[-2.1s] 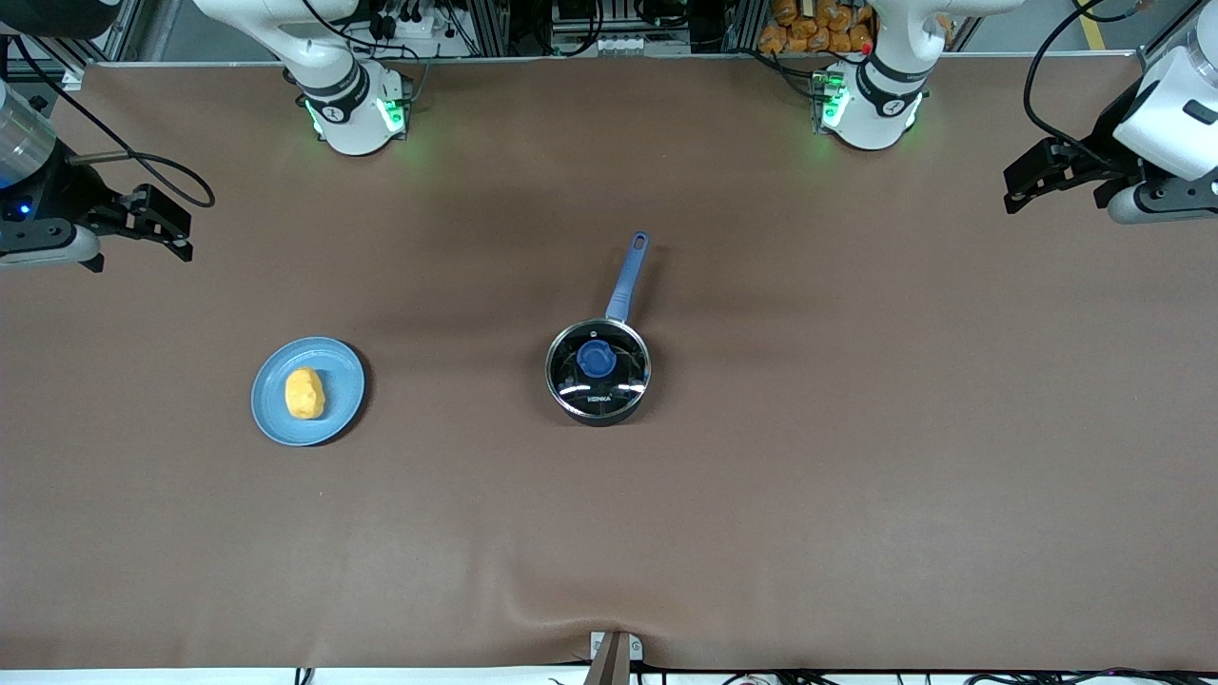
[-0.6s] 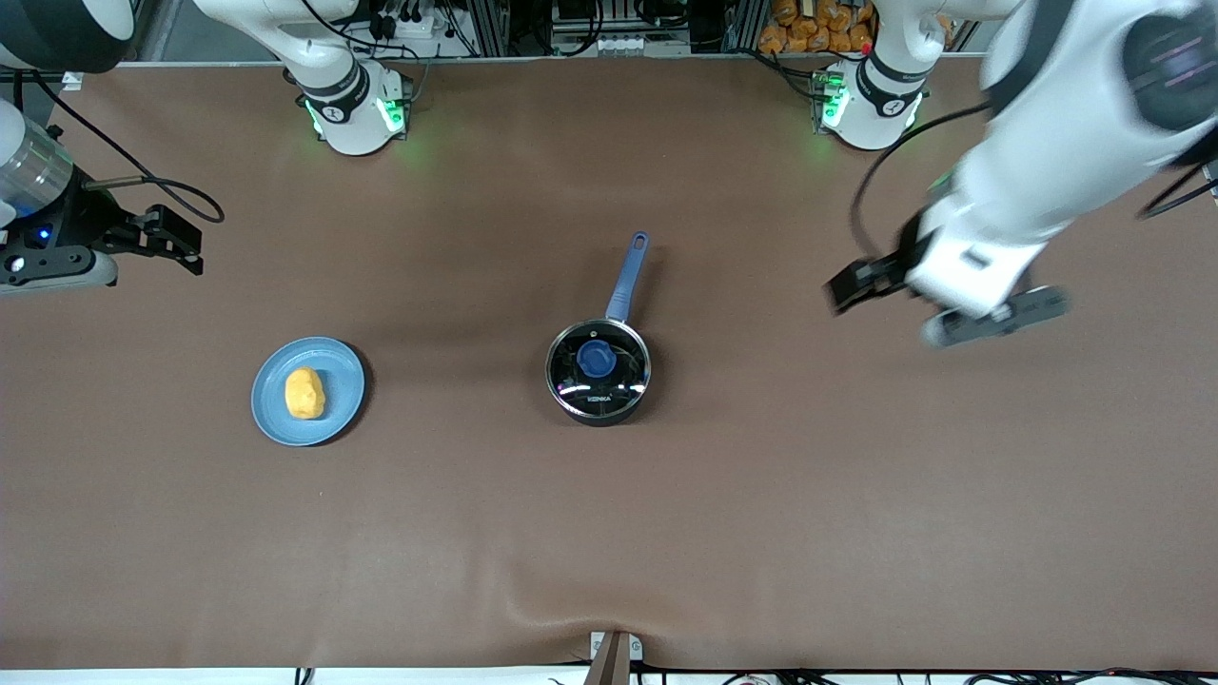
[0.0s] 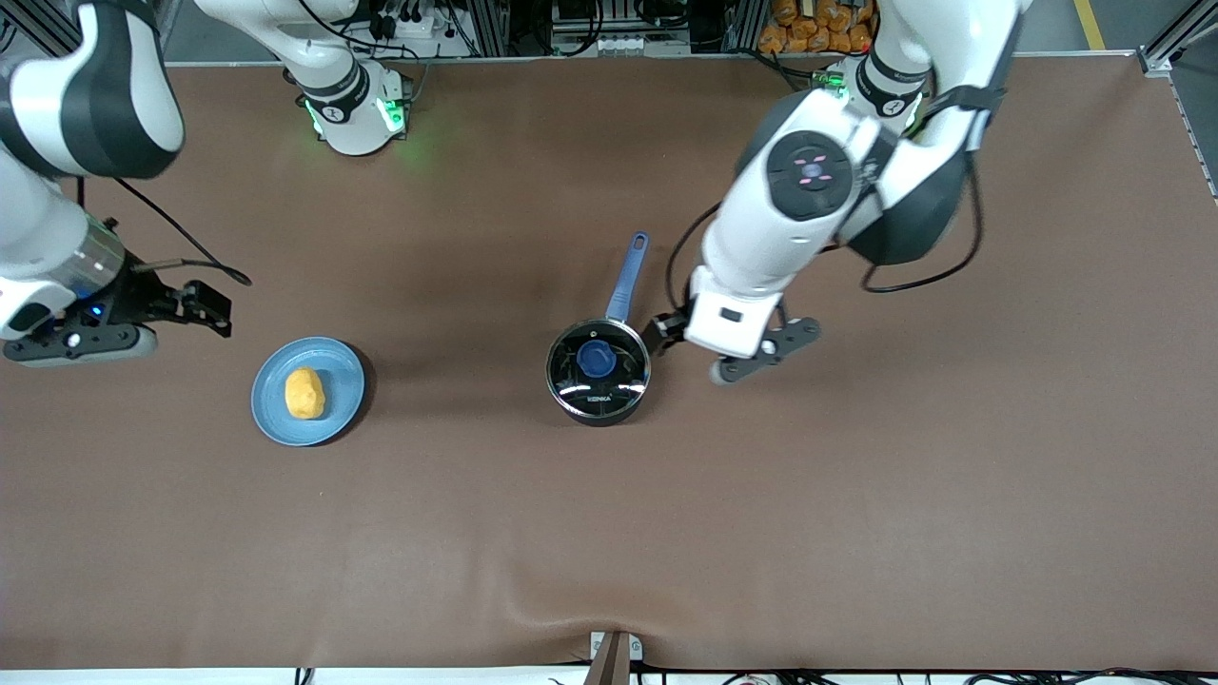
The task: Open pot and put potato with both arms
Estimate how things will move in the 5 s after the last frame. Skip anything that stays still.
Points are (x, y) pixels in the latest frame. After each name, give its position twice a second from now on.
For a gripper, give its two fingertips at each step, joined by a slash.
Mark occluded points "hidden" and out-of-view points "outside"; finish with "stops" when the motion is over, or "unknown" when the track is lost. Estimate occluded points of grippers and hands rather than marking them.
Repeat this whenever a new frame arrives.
yellow potato: (304, 394) (304, 394) (304, 394) (304, 394) (304, 394) (304, 394) (304, 395) (304, 397) (289, 389) (249, 369) (229, 357)
glass lid with blue knob: (598, 369) (598, 369) (598, 369) (598, 369) (598, 369) (598, 369) (598, 369) (598, 369) (598, 369) (598, 369) (636, 371)
robot's left gripper: (661, 350)/(717, 322) (619, 361)/(668, 327) (583, 372)/(623, 335) (578, 374)/(616, 337) (578, 376)/(615, 340) (573, 371)/(614, 339) (573, 370)/(613, 341) (572, 371)/(613, 344) (574, 370)/(612, 346) (579, 370)/(608, 352) (576, 374)/(605, 356)
robot's right gripper: (155, 338)/(225, 329) (184, 373)/(245, 368) (230, 389)/(285, 382) (249, 394)/(300, 387) (263, 395)/(313, 388) (271, 399)/(319, 386) (274, 400)/(323, 385) (283, 400)/(323, 387) (289, 401)/(317, 392) (250, 386)/(281, 376) (209, 347)/(243, 335)

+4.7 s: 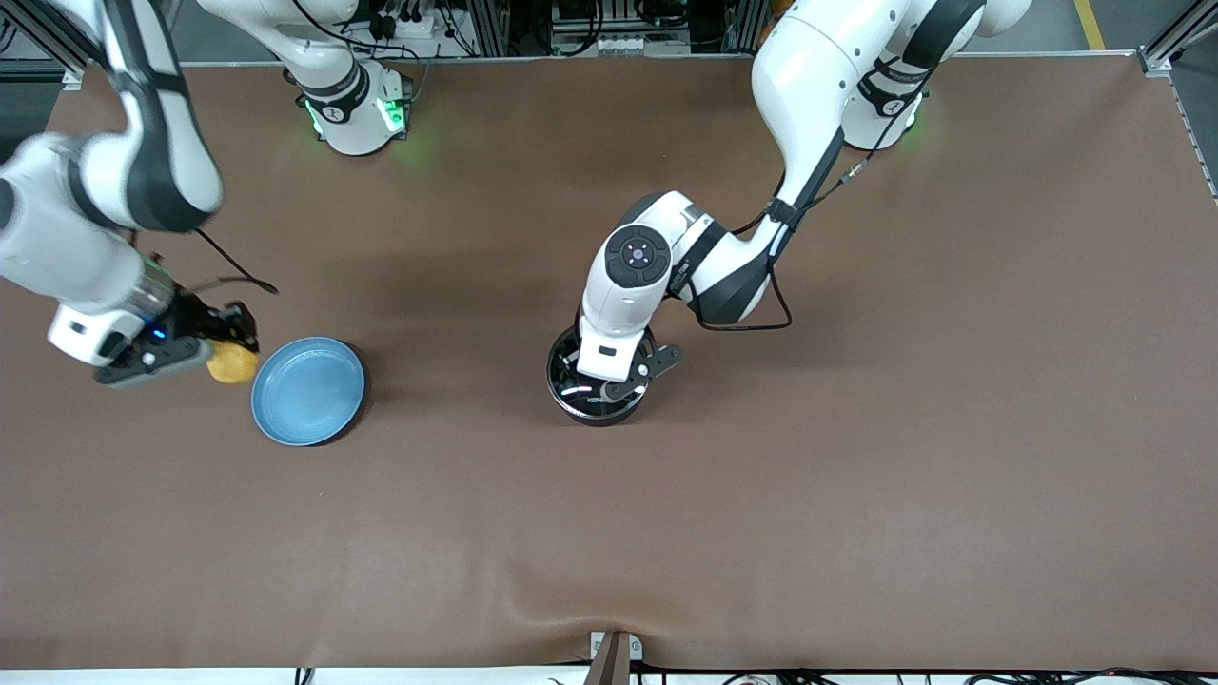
yellow potato: (232, 360) (227, 355) (223, 350) (218, 345) (213, 340) (213, 338) (216, 337) (217, 337) (217, 337) (267, 322) (311, 312)
glass lid with blue knob: (598, 369) (666, 372) (734, 375) (802, 378) (870, 381) (895, 381) stops
robot's left gripper: (579, 370)/(607, 353) (599, 375)/(630, 355) (735, 384)/(768, 365) (872, 388)/(905, 375) (892, 384)/(922, 374) (881, 379)/(910, 370) stops
robot's right gripper: (223, 361)/(256, 350) (209, 347)/(243, 335) (209, 347)/(243, 335) (209, 347)/(243, 335) (202, 339)/(236, 327) (202, 338)/(236, 326) (204, 337)/(238, 326) (204, 337)/(238, 326) (209, 332)/(244, 325) (273, 312)/(312, 307) (281, 310)/(321, 306)

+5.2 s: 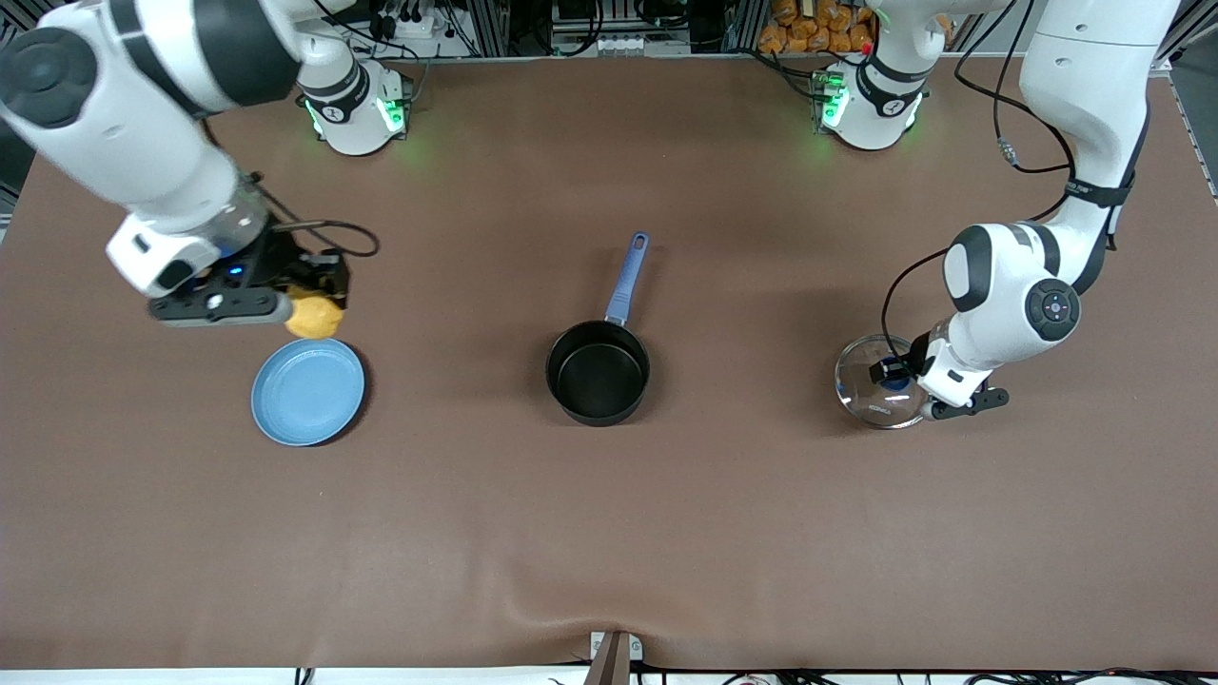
yellow potato: (314, 314) (435, 314) (532, 340) (586, 357) (594, 362) (599, 366) stops
robot's left gripper: (875, 379)/(903, 372) (865, 381)/(900, 372) (884, 396)/(930, 385) (906, 396)/(956, 385) (919, 396)/(970, 385) (963, 355)/(1025, 346) (985, 338)/(1052, 327) (1000, 316)/(1071, 305) (1010, 291)/(1083, 280) (1022, 254)/(1098, 245) (1031, 224)/(1108, 215)
robot's right gripper: (303, 303)/(343, 301) (430, 292)/(468, 292) (528, 337)/(562, 335) (569, 355)/(599, 352) (584, 364)/(613, 360) (586, 366)/(615, 363) (585, 367)/(617, 363) (582, 376)/(614, 373) (562, 367)/(598, 365) (450, 337)/(507, 338) (298, 296)/(376, 294)

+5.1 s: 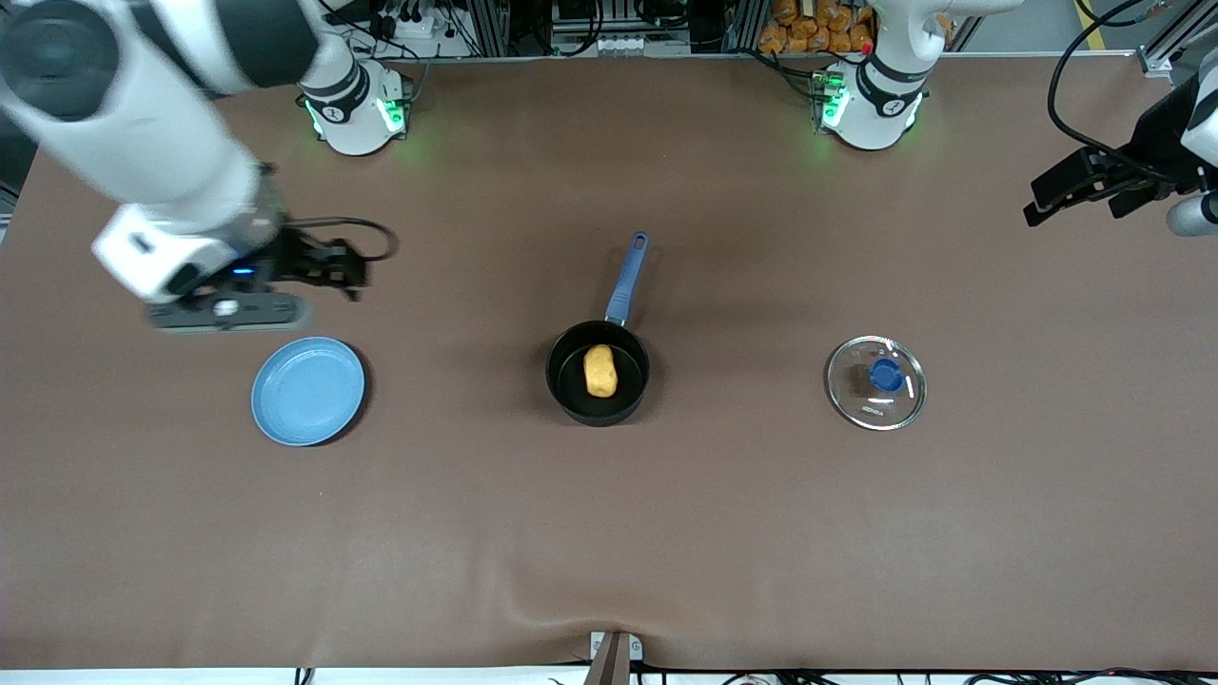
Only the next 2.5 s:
robot's left gripper: (1030, 221)/(1107, 212) (1007, 213)/(1085, 207) (1024, 194)/(1103, 187) (1026, 188)/(1104, 181) (1026, 182)/(1107, 175) (1006, 198)/(1085, 191)
robot's right gripper: (273, 296)/(352, 292) (176, 297)/(256, 291) (164, 295)/(242, 289) (144, 292)/(225, 279) (145, 272)/(225, 259) (147, 274)/(227, 260)

